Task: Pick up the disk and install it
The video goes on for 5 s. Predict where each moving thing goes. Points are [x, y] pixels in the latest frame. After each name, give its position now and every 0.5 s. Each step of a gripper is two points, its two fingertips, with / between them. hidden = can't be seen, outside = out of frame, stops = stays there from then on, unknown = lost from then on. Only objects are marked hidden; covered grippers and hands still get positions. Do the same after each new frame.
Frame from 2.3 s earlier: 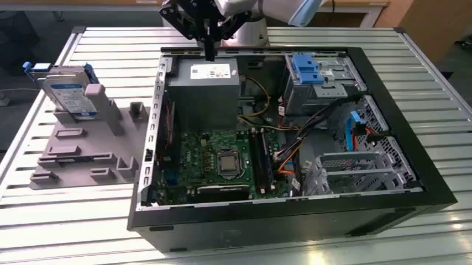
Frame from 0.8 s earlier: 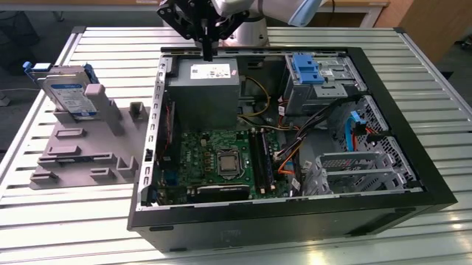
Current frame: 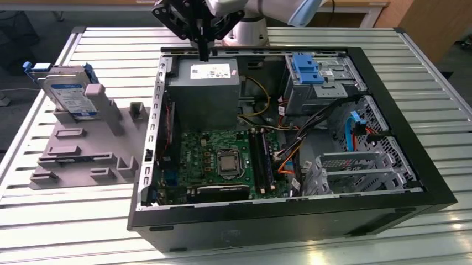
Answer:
gripper: [206, 59]/[206, 59] [204, 59]/[204, 59] [201, 59]/[201, 59] [199, 57]/[199, 57] [199, 57]/[199, 57] [198, 57]/[197, 57] [195, 57]/[195, 57] stops

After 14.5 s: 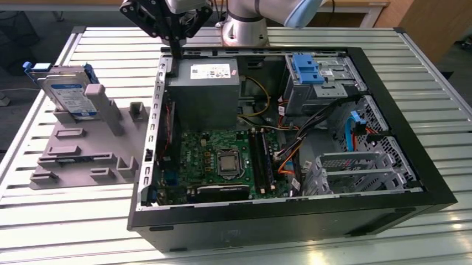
gripper: [180, 57]/[180, 57] [180, 57]/[179, 57] [179, 57]/[179, 57] [178, 57]/[178, 57] [177, 57]/[177, 57] [176, 57]/[176, 57] [174, 57]/[174, 57] [172, 57]/[172, 57] [170, 57]/[170, 57] stops

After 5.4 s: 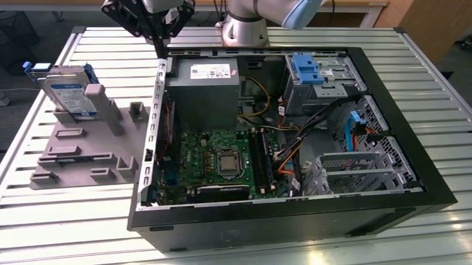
gripper: [165, 57]/[165, 57] [164, 57]/[164, 57] [162, 57]/[162, 57] [161, 57]/[161, 57] [160, 57]/[159, 57] [159, 57]/[158, 57] [158, 57]/[157, 57] [156, 57]/[156, 57] stops

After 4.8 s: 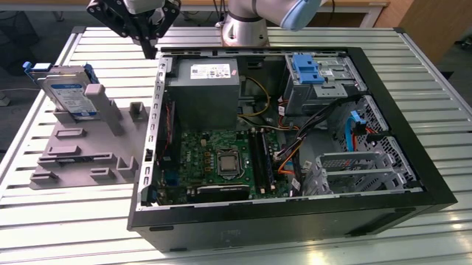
gripper: [154, 57]/[153, 57] [153, 57]/[152, 57] [152, 57]/[151, 57] [150, 57]/[150, 57] [149, 57]/[149, 57] [148, 58]/[148, 57] [147, 58]/[147, 58] [146, 58]/[146, 58] [145, 58]/[144, 58] stops

